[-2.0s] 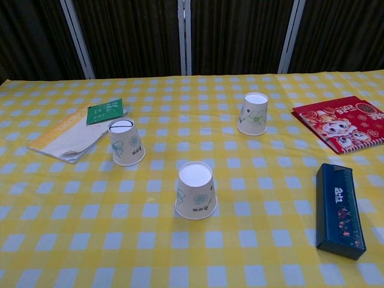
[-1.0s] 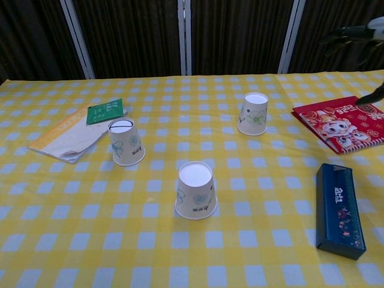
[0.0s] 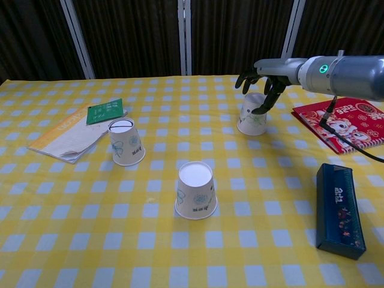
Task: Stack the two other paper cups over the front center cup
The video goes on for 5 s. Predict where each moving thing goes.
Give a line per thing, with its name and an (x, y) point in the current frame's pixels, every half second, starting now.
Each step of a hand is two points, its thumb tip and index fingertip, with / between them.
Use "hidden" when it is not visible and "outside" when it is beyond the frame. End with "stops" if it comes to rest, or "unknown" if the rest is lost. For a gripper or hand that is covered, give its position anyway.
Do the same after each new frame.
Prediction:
white paper cup with green flower: (253, 115) (254, 113) (247, 105) (241, 118) (211, 151) (201, 152) (199, 150) (198, 164) (196, 186) stops
right robot hand: (253, 112)/(236, 87) (253, 108)/(241, 91) (249, 100)/(233, 82) (250, 114)/(217, 89) (218, 153)/(181, 125) (204, 155)/(170, 128) (200, 153)/(166, 127) (212, 158)/(169, 120) (242, 157)/(179, 93) (382, 139)/(324, 52) outside

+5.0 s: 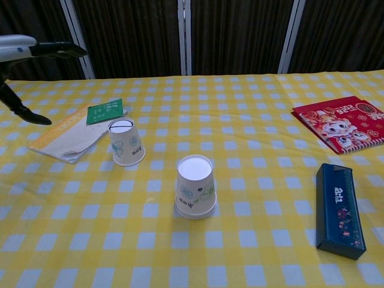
white paper cup with black line on base: (126, 142) (126, 142) (126, 142) (124, 139) (149, 113) (176, 128) (188, 147) (191, 166) (192, 184) (192, 187) (192, 187)
left robot hand: (50, 123)/(86, 53) (112, 136)/(142, 99) (119, 141)/(142, 115) (121, 140)/(133, 121) (143, 112)/(155, 89) (167, 127)/(190, 101) (180, 149)/(205, 124) (185, 170)/(207, 146) (180, 192)/(212, 165) (166, 155)/(215, 95) (60, 107)/(86, 28)

